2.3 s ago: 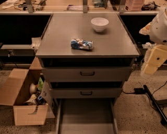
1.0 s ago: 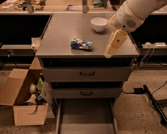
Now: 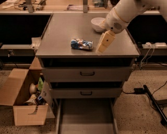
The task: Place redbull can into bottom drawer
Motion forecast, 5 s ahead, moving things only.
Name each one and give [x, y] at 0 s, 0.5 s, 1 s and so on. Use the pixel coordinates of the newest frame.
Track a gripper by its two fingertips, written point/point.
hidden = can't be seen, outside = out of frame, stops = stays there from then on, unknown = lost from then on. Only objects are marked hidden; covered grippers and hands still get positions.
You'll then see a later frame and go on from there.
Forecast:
crushed Red Bull can: [82, 44] [82, 44] [82, 44] [82, 44] [81, 44] [79, 43] [79, 41] [84, 51] [89, 61] [94, 70] [98, 79]
robot gripper with yellow fingers: [98, 54]/[99, 26] [93, 54]/[96, 29] [89, 55]/[93, 32] [85, 54]/[88, 37] [83, 52]/[84, 41] [81, 49]/[82, 41] [82, 48]/[82, 38] [87, 58]/[87, 47] [92, 68]/[92, 56] [97, 77]/[96, 64] [101, 86]/[100, 73]

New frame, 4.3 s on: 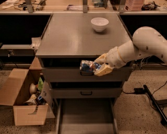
crushed Red Bull can: [92, 67] [97, 76] [100, 85] [101, 100] [102, 105] [101, 111] [99, 116] [97, 120] [94, 121] [93, 120] [92, 120]
robot gripper with yellow fingers: [96, 74]/[95, 62] [100, 83]/[99, 70] [102, 92]/[101, 80] [104, 107]/[103, 96] [104, 112]/[103, 101] [103, 117]/[102, 107] [102, 121]/[101, 112] [99, 125]/[99, 116] [97, 126]/[97, 117] [95, 125]/[95, 117] [94, 125]/[95, 117]

